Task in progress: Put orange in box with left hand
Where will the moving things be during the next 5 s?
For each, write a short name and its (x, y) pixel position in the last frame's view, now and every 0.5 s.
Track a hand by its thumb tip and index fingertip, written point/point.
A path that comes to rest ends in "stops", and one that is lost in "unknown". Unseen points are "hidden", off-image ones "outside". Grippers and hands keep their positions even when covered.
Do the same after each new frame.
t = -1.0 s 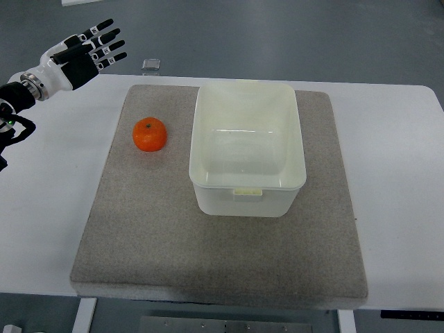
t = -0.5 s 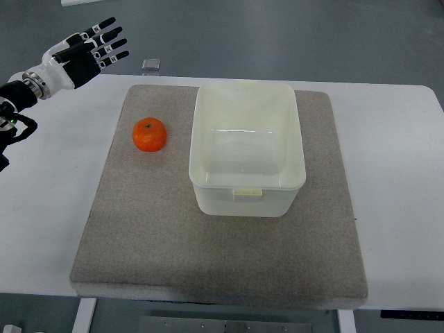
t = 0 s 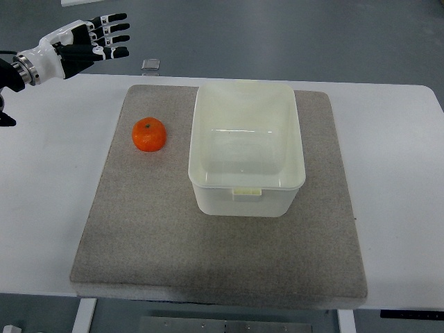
orange: (149, 135) (149, 135) (149, 135) (149, 135) (148, 135) (145, 87) (219, 94) (241, 128) (242, 149) (227, 171) (224, 179)
left robot hand: (128, 53)/(126, 16) (126, 117)/(141, 68) (132, 143)/(158, 99) (137, 152)/(165, 119) (139, 151)/(164, 123) (136, 107)/(163, 74) (205, 115)/(242, 82) (225, 139)/(267, 108) (227, 146)/(277, 107) (218, 121)/(260, 72) (179, 94)/(203, 58)

